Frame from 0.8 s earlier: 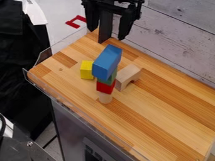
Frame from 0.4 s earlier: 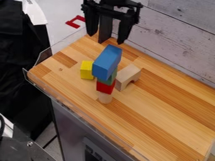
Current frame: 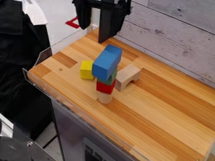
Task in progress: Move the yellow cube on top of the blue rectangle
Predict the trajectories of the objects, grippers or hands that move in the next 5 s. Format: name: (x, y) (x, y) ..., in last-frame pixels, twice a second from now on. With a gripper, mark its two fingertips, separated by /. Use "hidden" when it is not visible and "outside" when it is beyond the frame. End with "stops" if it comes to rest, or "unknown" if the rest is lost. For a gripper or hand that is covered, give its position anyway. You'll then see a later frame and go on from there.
black robot gripper: (84, 29)/(112, 36) (69, 32)/(99, 37) (63, 40)/(91, 43) (61, 48)/(86, 50) (70, 52)/(94, 54) (78, 59)/(102, 62) (78, 64)/(100, 67) (78, 69)/(99, 72) (78, 74)/(98, 76) outside outside

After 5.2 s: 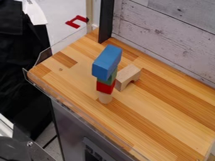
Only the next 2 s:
yellow cube: hidden hidden (100, 21) (111, 43) (114, 47)
black robot gripper: outside outside (89, 22)/(111, 28) (100, 45)/(120, 51) (102, 49)/(123, 56)

